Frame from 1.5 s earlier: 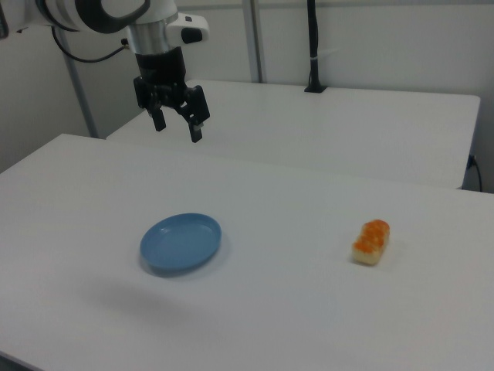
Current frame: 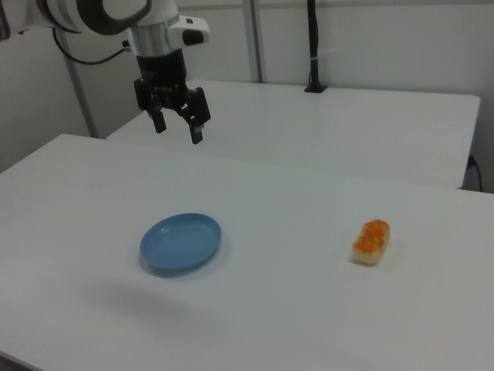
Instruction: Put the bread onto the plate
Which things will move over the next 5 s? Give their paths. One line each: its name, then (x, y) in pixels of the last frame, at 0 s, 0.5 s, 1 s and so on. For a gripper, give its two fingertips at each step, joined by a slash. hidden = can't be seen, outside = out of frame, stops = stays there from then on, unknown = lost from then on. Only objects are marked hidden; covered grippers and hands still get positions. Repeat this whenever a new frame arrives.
orange-topped bread: (371, 242) (371, 242) (371, 242) (371, 242) (371, 242) (371, 242) (372, 241) (372, 240) (307, 200) (232, 185) (179, 194)
gripper: (198, 141)/(165, 132) (198, 142)/(165, 133) (228, 150)/(188, 149) (302, 175)/(262, 174) (355, 217)/(320, 210) (381, 244)/(352, 227) (384, 246)/(357, 230) (376, 241)/(367, 236) (331, 200)/(322, 195) (226, 174)/(217, 170) (181, 193)/(172, 191)

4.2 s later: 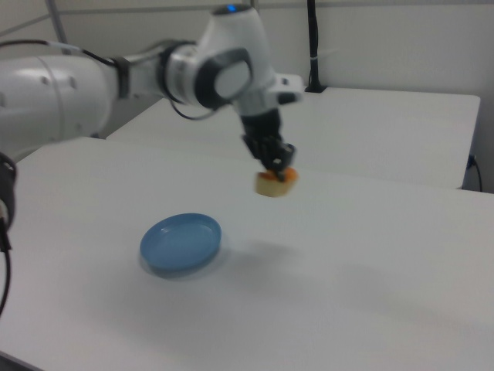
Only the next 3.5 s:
orange-topped bread: (276, 182) (201, 187) (176, 202) (174, 219) (184, 237) (180, 240) (177, 243) (174, 246)
gripper: (284, 182)/(276, 178) (201, 179)/(192, 176) (179, 199)/(170, 196) (180, 220)/(173, 217) (190, 235)/(182, 232) (196, 230)/(174, 222) (201, 187)/(181, 179) (226, 153)/(196, 142)

